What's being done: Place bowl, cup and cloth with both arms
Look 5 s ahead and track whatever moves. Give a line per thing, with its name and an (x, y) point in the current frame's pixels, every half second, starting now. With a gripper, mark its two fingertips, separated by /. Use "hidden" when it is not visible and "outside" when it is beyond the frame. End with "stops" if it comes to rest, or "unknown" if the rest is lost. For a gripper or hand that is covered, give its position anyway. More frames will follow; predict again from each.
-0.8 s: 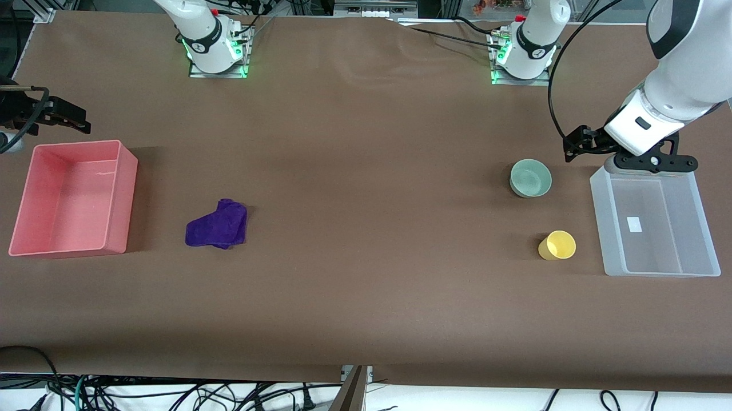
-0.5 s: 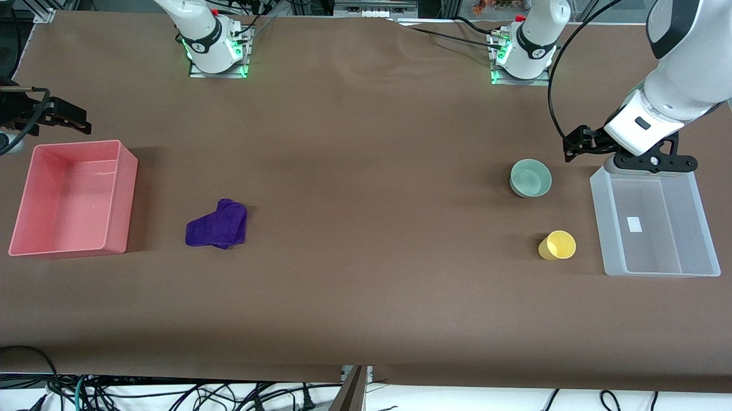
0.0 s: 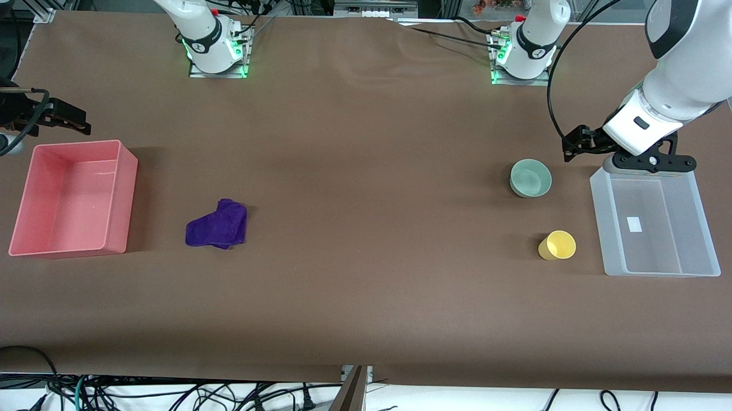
purple cloth: (217, 226) (217, 226) (217, 226) (217, 226) (217, 226) (217, 226) (217, 226) (219, 225) (199, 218) (130, 196) (74, 177)
green bowl: (531, 178) (531, 178) (531, 178) (531, 178) (531, 178) (531, 178) (531, 178) (532, 181) (550, 186) (604, 193) (642, 202)
robot's left gripper: (567, 158)/(609, 160) (565, 154)/(607, 156) (565, 153)/(607, 155) (565, 152)/(607, 155) (553, 140)/(591, 150) (535, 174)/(565, 189) (536, 192)/(559, 209) (535, 197)/(541, 203) (554, 197)/(555, 198) (619, 203)/(620, 204) (654, 216)/(655, 217)
robot's right gripper: (38, 132)/(86, 130) (35, 129)/(84, 128) (38, 132)/(86, 131) (64, 154)/(109, 151) (123, 187)/(162, 181) (178, 208)/(210, 207) (199, 220)/(228, 221) (212, 224)/(238, 225) (223, 226)/(228, 226) (150, 207)/(153, 206) (70, 174)/(74, 173)

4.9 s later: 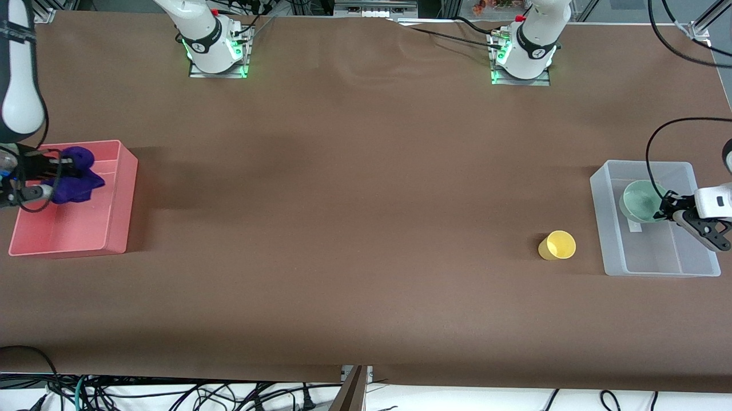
purple cloth: (74, 177) (73, 180) (82, 186) (84, 189) stops
yellow cup: (557, 245) (557, 245) (557, 245) (557, 245) (557, 246) (566, 241) (603, 218) (646, 196) (640, 200) stops
robot's left gripper: (655, 215)/(656, 216) (644, 223)/(647, 226) (656, 205)/(678, 224) (579, 220)/(609, 240) (562, 245)/(584, 258) (569, 253)/(571, 254) (616, 218)/(617, 218) (669, 201)/(670, 201) (645, 205)/(647, 207) (654, 197)/(677, 212) (617, 173)/(656, 188)
robot's right gripper: (74, 176)/(78, 175) (73, 180)/(76, 179) (80, 184)/(84, 183) (89, 188)/(92, 187) (91, 192)/(98, 189) (49, 197)/(78, 186) (56, 201)/(92, 189) (86, 178)/(129, 170) (47, 153)/(97, 147) (45, 136)/(93, 131) (44, 136)/(91, 132)

